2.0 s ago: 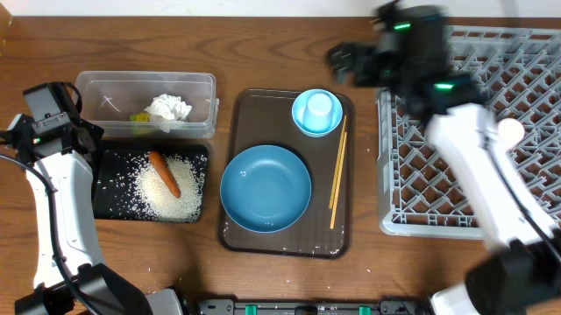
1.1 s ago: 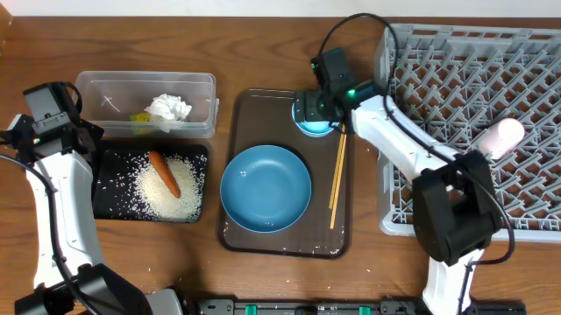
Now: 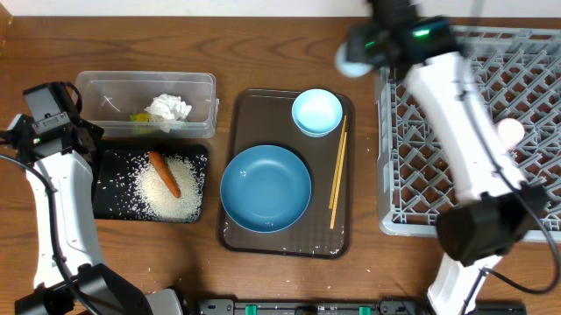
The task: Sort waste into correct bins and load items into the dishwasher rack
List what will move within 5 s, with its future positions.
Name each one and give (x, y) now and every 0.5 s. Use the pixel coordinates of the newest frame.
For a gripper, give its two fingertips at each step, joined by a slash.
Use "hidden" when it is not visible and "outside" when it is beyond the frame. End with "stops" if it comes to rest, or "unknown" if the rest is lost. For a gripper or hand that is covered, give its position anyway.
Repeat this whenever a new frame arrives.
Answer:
light blue cup: (352, 60) (530, 79) (559, 115) (537, 126) stops
robot's right gripper: (356, 44)/(382, 47) (540, 60)/outside outside outside (541, 85)/(541, 85) (541, 98)/(541, 98) (536, 107)/(536, 107) (538, 116)/(538, 116) (554, 120)/(554, 120) (554, 114)/(554, 114) (537, 107)/(537, 107)

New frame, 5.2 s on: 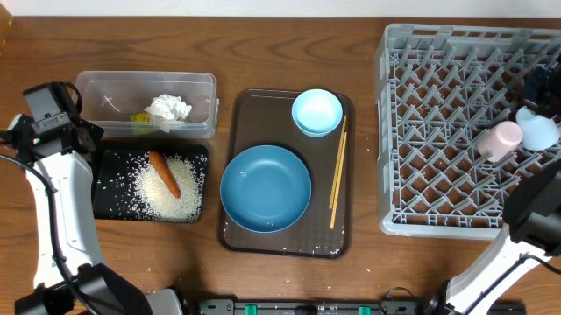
robot's right gripper: (537, 111)/(537, 111) (539, 113)/(539, 113) (537, 110)/(537, 110) (539, 115)/(539, 115) (554, 120)/(554, 120) outside (468, 31)/(494, 49) (294, 66)/(328, 63) (283, 107)/(304, 104) (290, 112)/(301, 111) (289, 114)/(298, 113)

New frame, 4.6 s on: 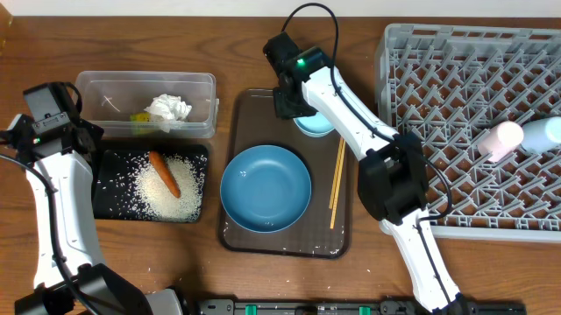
small light blue bowl: (316, 113) (316, 113) (318, 112) (330, 93) (406, 67) (442, 71) (459, 72) (479, 75) (489, 90) (488, 100) (488, 102)
robot's right gripper: (289, 113)/(301, 112) (289, 114)/(298, 113) (293, 120)/(295, 120) (297, 100)/(297, 100) (395, 49)/(395, 49) (447, 63)/(447, 63) (459, 61)/(459, 61) (494, 70)/(494, 74) (502, 80)/(506, 92) (523, 47)/(555, 81) (298, 85)/(335, 82)

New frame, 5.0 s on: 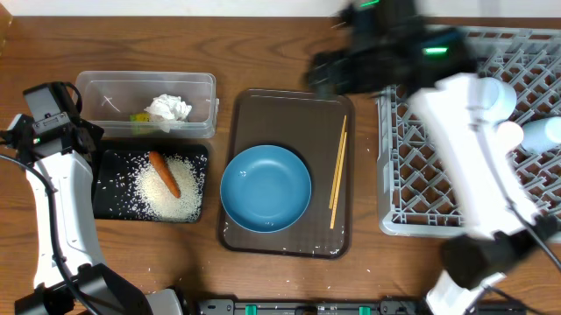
large blue plate: (266, 188) (266, 188) (266, 188) (266, 188) (266, 188) (266, 188) (265, 184) (291, 141) (358, 60) (406, 55) (412, 57)
robot's right gripper: (298, 85)/(335, 82) (260, 149)/(292, 139) (270, 143)/(297, 136) (237, 176)/(261, 163) (216, 217)/(236, 202) (227, 221)/(241, 210) (236, 214)/(236, 214) (251, 157)/(251, 157) (358, 54)/(358, 54) (411, 51)/(411, 51) (415, 53)/(415, 53)

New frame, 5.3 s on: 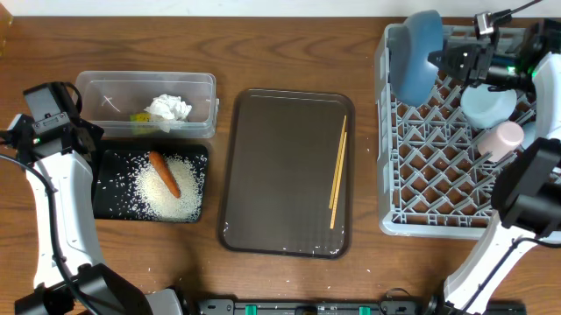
large blue plate: (415, 59) (431, 81) (437, 88) stops
wooden chopstick: (337, 162) (337, 162) (337, 162) (337, 162) (337, 162) (335, 159) (327, 153) (320, 147) (352, 146) (383, 145) (405, 147)
robot's right gripper: (429, 59)/(429, 59) (456, 75)/(487, 99) (412, 76)/(459, 88) (305, 130)/(349, 132) (302, 157)/(328, 158) (308, 167)/(338, 168) (321, 166)/(321, 166) (321, 151)/(321, 151) (388, 113)/(388, 113) (398, 144)/(398, 144) (403, 148)/(406, 148)

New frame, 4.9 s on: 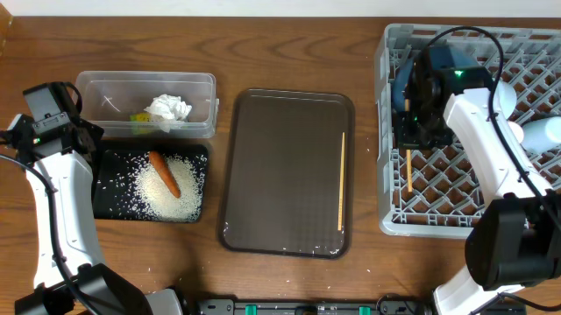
wooden chopstick: (408, 144) (393, 157) stops
wooden chopstick: (342, 181) (342, 181) (342, 181) (342, 181) (342, 181) (342, 181) (342, 181) (331, 181) (392, 113) (401, 134) (397, 162)
robot's right gripper: (407, 146)/(407, 146) (390, 152)/(421, 155) (378, 134)/(415, 138) (336, 145)/(368, 144) (316, 166)/(345, 166) (315, 170)/(344, 170) (317, 177)/(342, 177) (331, 175)/(331, 175) (392, 109)/(392, 109) (407, 130)/(407, 130) (392, 140)/(413, 142)

